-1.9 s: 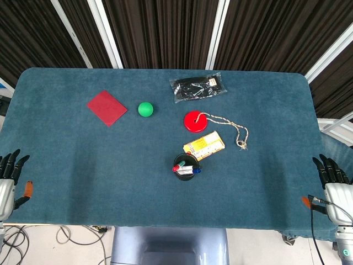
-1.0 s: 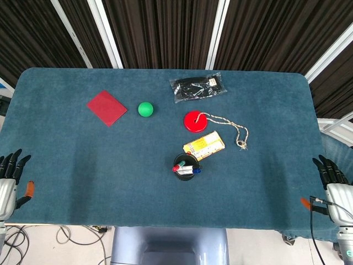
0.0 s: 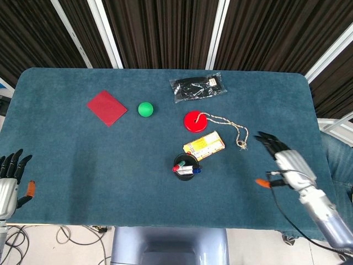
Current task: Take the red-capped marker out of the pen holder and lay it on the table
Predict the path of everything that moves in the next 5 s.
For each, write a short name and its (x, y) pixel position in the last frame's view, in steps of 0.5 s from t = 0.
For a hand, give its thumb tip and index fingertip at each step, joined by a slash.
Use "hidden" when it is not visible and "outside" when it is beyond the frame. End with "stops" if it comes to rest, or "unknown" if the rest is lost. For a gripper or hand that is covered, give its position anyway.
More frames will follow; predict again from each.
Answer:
right robot hand: (256, 181)/(255, 137) (216, 181)/(207, 144) (189, 180)/(181, 151) (182, 173)/(177, 152) (177, 172)/(174, 158) (177, 171)/(175, 163) stops

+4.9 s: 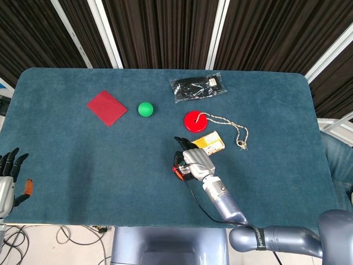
red-capped marker: (179, 166) (179, 165) (184, 159) (196, 143) (220, 132) (223, 153) (220, 165) (210, 172) (196, 183) (198, 186) (198, 186)
right robot hand: (175, 171)/(175, 165) (175, 170)/(175, 164) (181, 162)/(182, 155) (195, 145)/(195, 137) (221, 135)/(222, 126) (225, 154)/(225, 147) (221, 166)/(221, 158) (215, 165)/(215, 146) (216, 156)/(218, 116) (242, 152)/(248, 112) (285, 184)/(296, 146)

